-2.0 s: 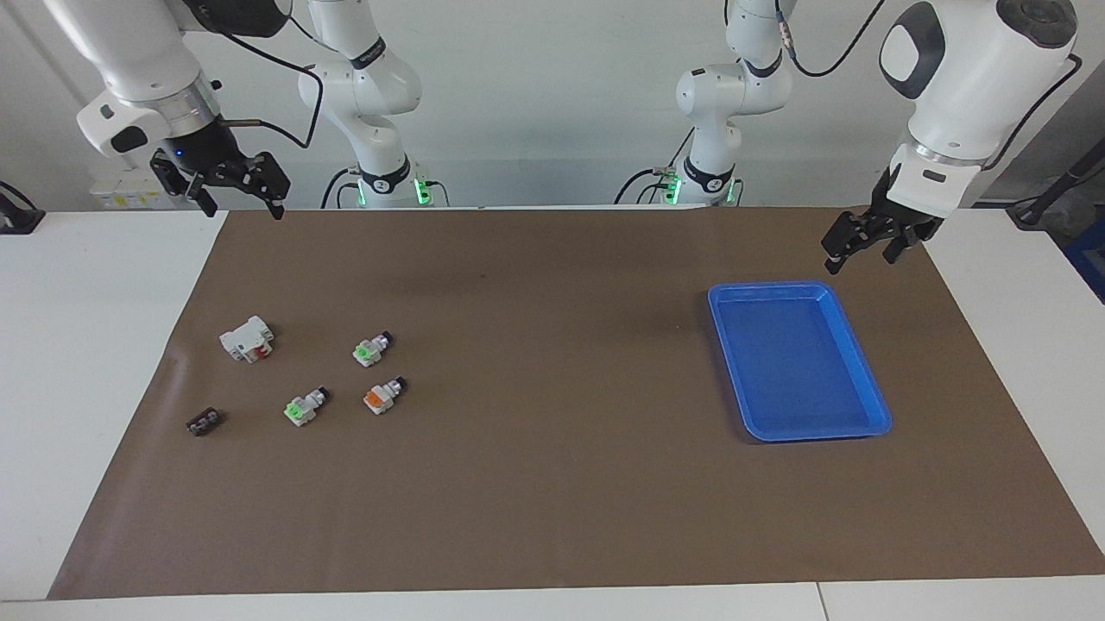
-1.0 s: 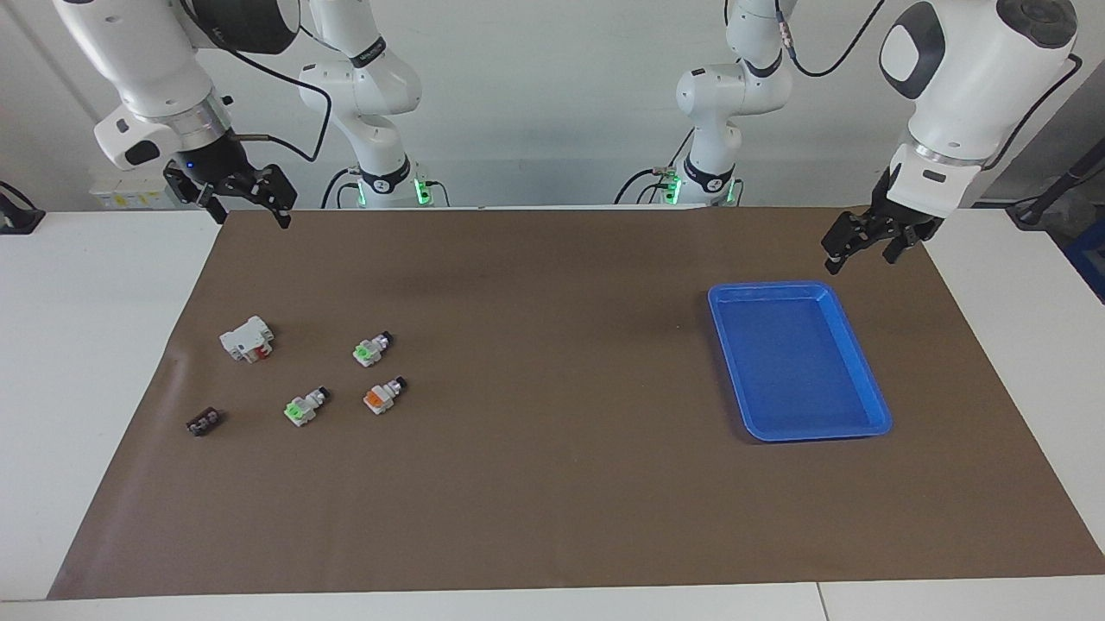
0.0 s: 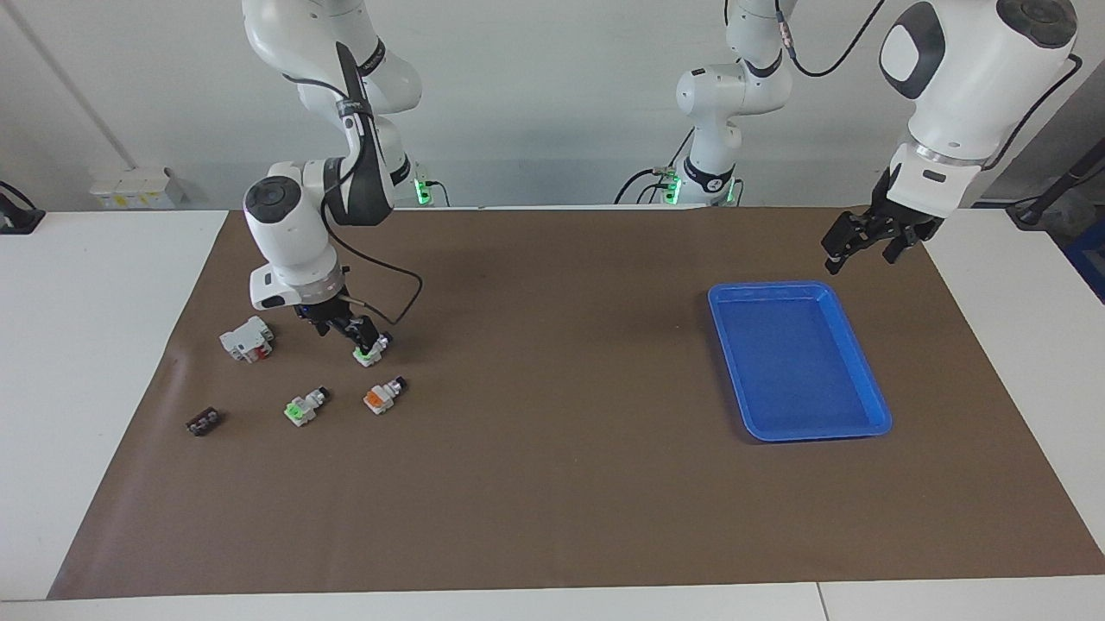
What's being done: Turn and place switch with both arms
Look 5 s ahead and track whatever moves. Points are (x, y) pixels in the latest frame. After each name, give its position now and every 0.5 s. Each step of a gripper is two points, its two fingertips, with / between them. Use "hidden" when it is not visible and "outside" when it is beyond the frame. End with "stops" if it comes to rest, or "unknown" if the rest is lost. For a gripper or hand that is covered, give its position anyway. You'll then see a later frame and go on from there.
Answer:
white switch with green end and black knob: (371, 348) (370, 350) (370, 350) (371, 349) (371, 348) (370, 350) (365, 350) (381, 341) (426, 299) (521, 277) (592, 275)
robot's left gripper: (834, 269)/(888, 258) (834, 269)/(888, 258) (834, 269)/(888, 258) (834, 269)/(888, 258) (834, 269)/(888, 258) (834, 269)/(888, 258) (834, 269)/(888, 258) (834, 269)/(888, 258) (826, 268)/(879, 259) (747, 255)/(785, 255) (654, 246)/(682, 250)
robot's right gripper: (328, 336)/(367, 354) (341, 343)/(378, 361) (343, 350)/(379, 368) (348, 350)/(381, 366) (362, 348)/(394, 364) (355, 349)/(386, 366) (358, 354)/(373, 363) (374, 346)/(387, 356) (422, 304)/(429, 318) (521, 276)/(523, 293) (587, 277)/(587, 295)

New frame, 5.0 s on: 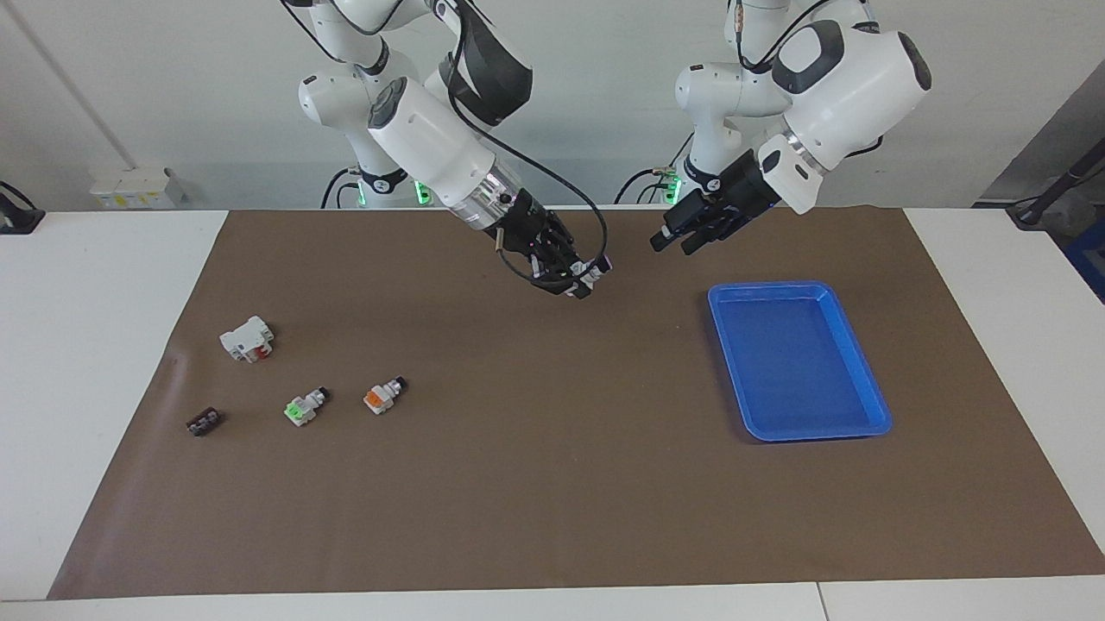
white switch with green end and black knob: (591, 276) (620, 264) (625, 260) (627, 260) (627, 260) (627, 260) (626, 260) stops
robot's left gripper: (658, 247)/(686, 250) (632, 243)/(654, 248) (639, 246)/(652, 248) (652, 243)/(661, 243) (653, 244)/(658, 241) (654, 247)/(657, 245) (654, 252)/(657, 249) (644, 254)/(648, 250) (640, 254)/(644, 251) stops
robot's right gripper: (585, 276)/(585, 295) (615, 268)/(618, 285) stops

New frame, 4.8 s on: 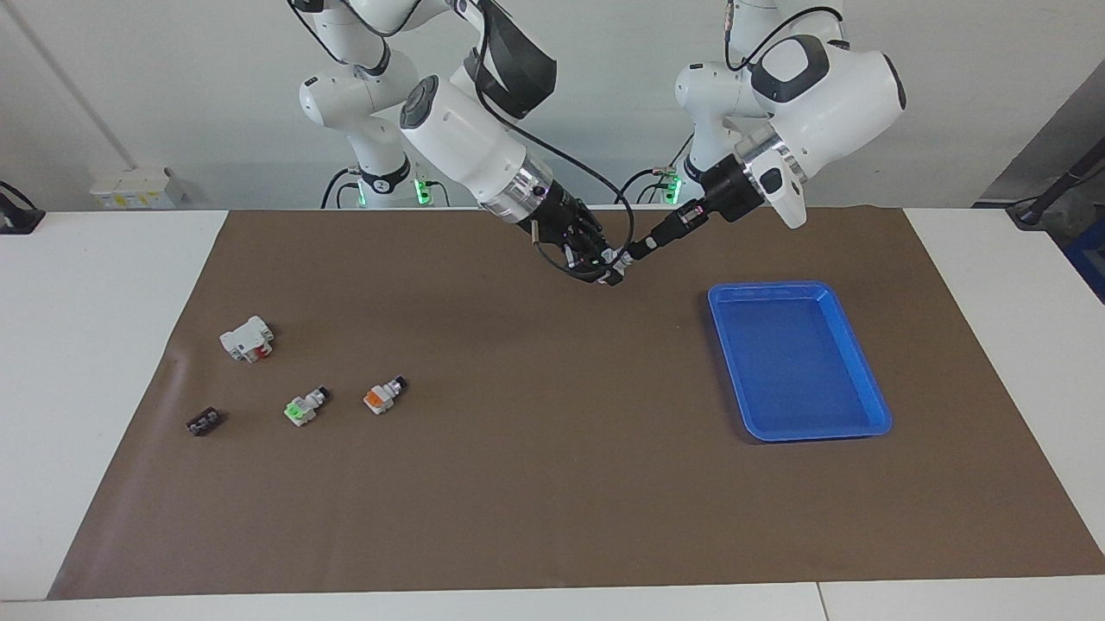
white switch with green end and black knob: (618, 262) (616, 260) (614, 259) (612, 258) (609, 253) (608, 250) (609, 250) (619, 253) (716, 282) (796, 311) (811, 334)
robot's left gripper: (635, 254)/(637, 253) (633, 253)/(635, 253) (628, 250)/(631, 252) (624, 248)/(628, 252) (622, 243)/(626, 248) (620, 239)/(624, 244) (623, 238)/(626, 243) (630, 239)/(633, 244) (713, 271)/(717, 274) (823, 293)/(828, 294) (826, 331)/(831, 331)
robot's right gripper: (615, 263)/(617, 282) (613, 262)/(615, 280) (610, 261)/(612, 279) (608, 260)/(610, 278) (607, 256)/(609, 274) (605, 252)/(608, 270) (607, 251)/(610, 269) (606, 234)/(610, 272) (597, 224)/(603, 263) (592, 222)/(601, 260) (580, 220)/(593, 256)

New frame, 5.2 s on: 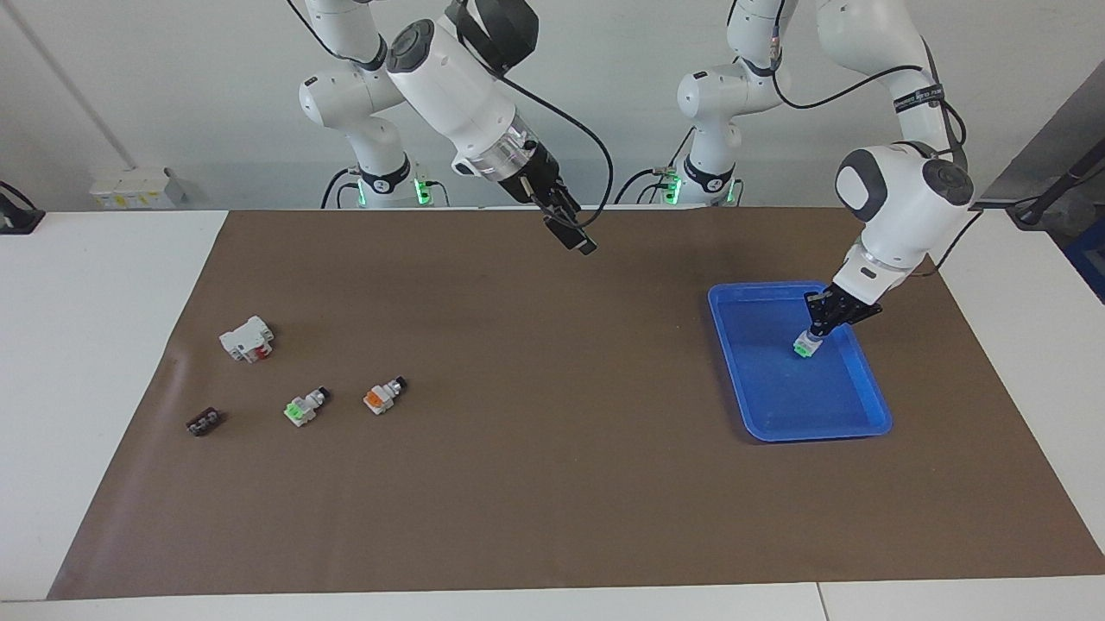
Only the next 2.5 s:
white switch with green end and black knob: (808, 342) (791, 361) stops
robot's left gripper: (818, 331)/(825, 331) (794, 321)/(837, 323) (743, 294)/(792, 295) (796, 256)/(854, 253) (820, 247)/(876, 242) (819, 247)/(874, 241)
robot's right gripper: (576, 215)/(590, 250) (520, 225)/(549, 250) (402, 271)/(453, 281) (264, 246)/(324, 248) (216, 213)/(281, 217) (221, 219)/(285, 223)

